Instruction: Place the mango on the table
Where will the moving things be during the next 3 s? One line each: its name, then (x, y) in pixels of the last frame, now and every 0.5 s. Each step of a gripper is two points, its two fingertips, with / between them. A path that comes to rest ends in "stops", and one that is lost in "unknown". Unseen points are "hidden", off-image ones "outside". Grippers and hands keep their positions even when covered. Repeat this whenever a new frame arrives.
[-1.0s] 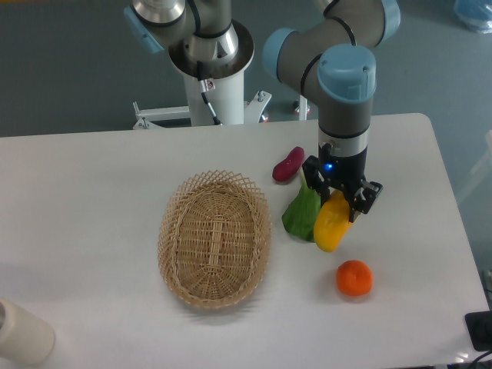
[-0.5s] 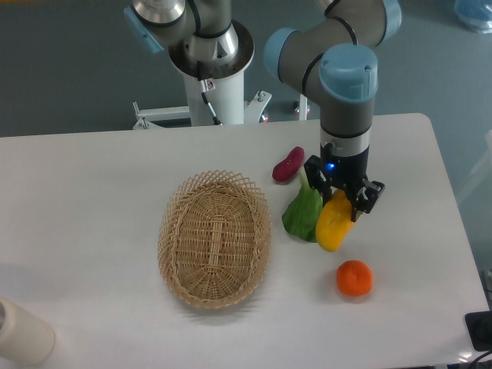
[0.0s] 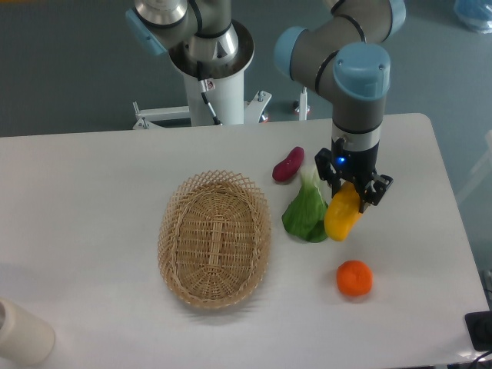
yellow mango: (343, 211) (367, 182) (372, 165) (373, 177) (371, 189) stops
gripper: (359, 210)/(338, 200) (381, 184)/(364, 172) (387, 164)/(372, 151) (390, 176)/(375, 165) (385, 189)/(368, 178) (390, 192)/(364, 176) (409, 188)/(374, 168)

